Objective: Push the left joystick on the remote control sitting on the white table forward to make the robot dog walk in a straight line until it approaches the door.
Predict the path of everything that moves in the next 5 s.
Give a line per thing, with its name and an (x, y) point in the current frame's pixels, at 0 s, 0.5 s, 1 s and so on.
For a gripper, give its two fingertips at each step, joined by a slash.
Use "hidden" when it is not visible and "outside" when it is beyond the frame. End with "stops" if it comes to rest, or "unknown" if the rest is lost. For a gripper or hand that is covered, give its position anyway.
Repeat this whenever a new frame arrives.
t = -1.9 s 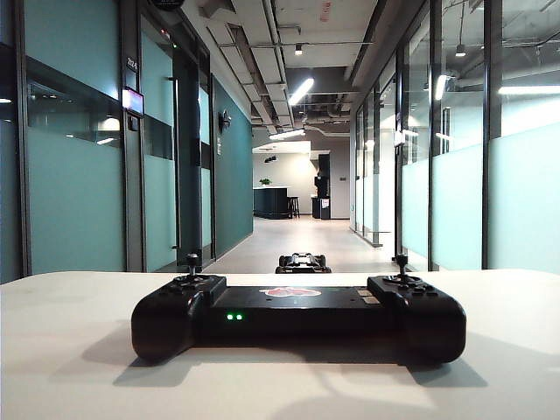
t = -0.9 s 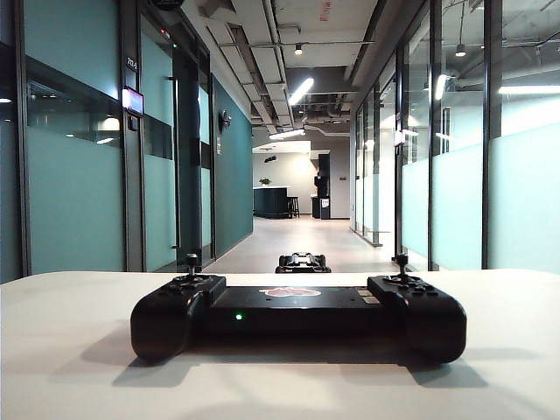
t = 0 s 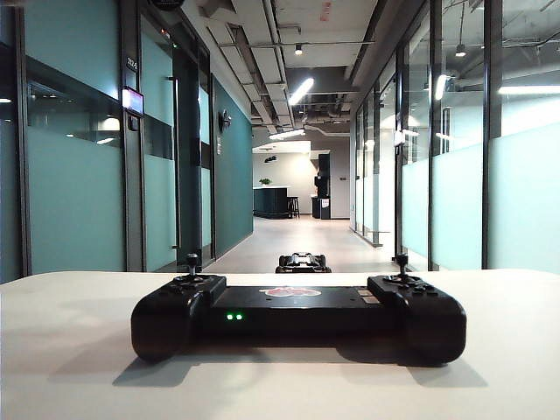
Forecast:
robot's left gripper: (30, 2)/(30, 2) (90, 20)/(90, 20) (79, 40)/(79, 40) (98, 79)/(98, 79) (138, 97)/(138, 97) (141, 95)/(141, 95) (141, 95)/(141, 95) (141, 95)/(141, 95) (141, 95)/(141, 95) (141, 95)/(141, 95) (178, 134)/(178, 134)
robot's right gripper: outside (506, 57)/(507, 58) (457, 110)/(458, 110) (424, 163)/(425, 164) (393, 220)/(463, 234) (394, 277)/(485, 284) (380, 311)/(465, 315) (369, 333)/(451, 336) (381, 337)/(440, 338) (386, 335)/(440, 340) (407, 341)/(465, 344)

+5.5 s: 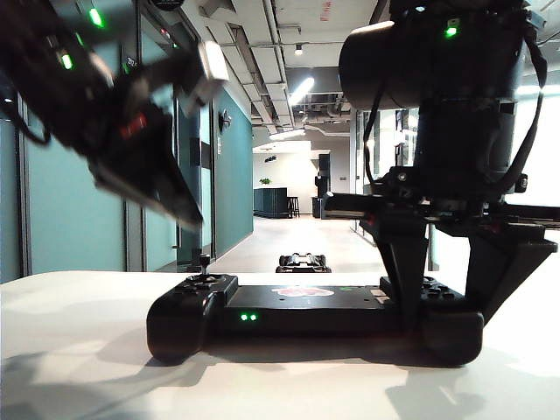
black robot dog: (303, 264) (303, 264) (303, 264) (303, 264) (303, 264) (303, 264) (303, 264) (303, 264) (303, 264) (304, 260) (306, 252)
robot's left gripper: (207, 228)/(207, 228) (237, 254)/(237, 254) (244, 263)/(244, 263) (241, 229)/(241, 229) (227, 237)/(227, 237) (230, 242)/(230, 242) (236, 265)/(236, 265) (236, 274)/(236, 274) (236, 273)/(236, 273) stops

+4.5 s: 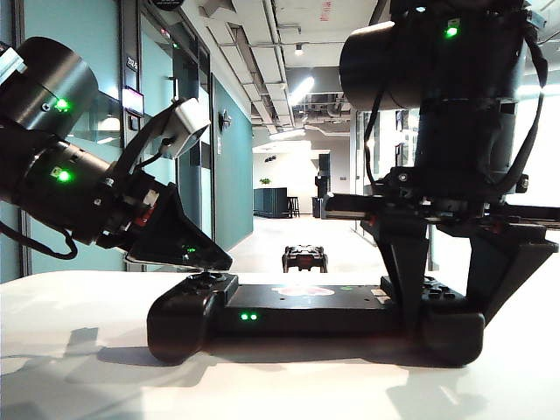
black robot dog: (304, 260) (306, 252) (305, 246) (304, 242) (303, 238) stops
robot's left gripper: (237, 270)/(237, 270) (237, 270)/(237, 270) (237, 270)/(237, 270) (237, 198)/(237, 198) outside outside outside outside outside outside outside
robot's right gripper: (414, 342)/(472, 345) (415, 343)/(473, 345) (415, 343)/(473, 345) (416, 343)/(474, 346) (413, 351)/(501, 351) (387, 267)/(469, 273) (441, 134)/(443, 134) (434, 33)/(436, 34) stops

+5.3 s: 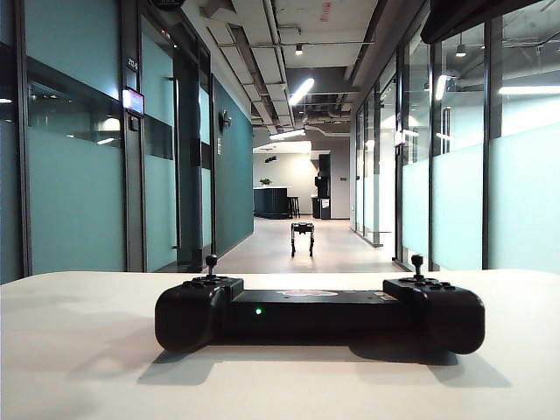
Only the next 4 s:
robot's right gripper: (434, 32)/(435, 33) (434, 32)/(435, 33) (434, 32)/(435, 33) (434, 32)/(435, 33) (434, 32)/(435, 33) (434, 32)/(435, 33) (437, 37)/(438, 38) (444, 73)/(445, 73) outside

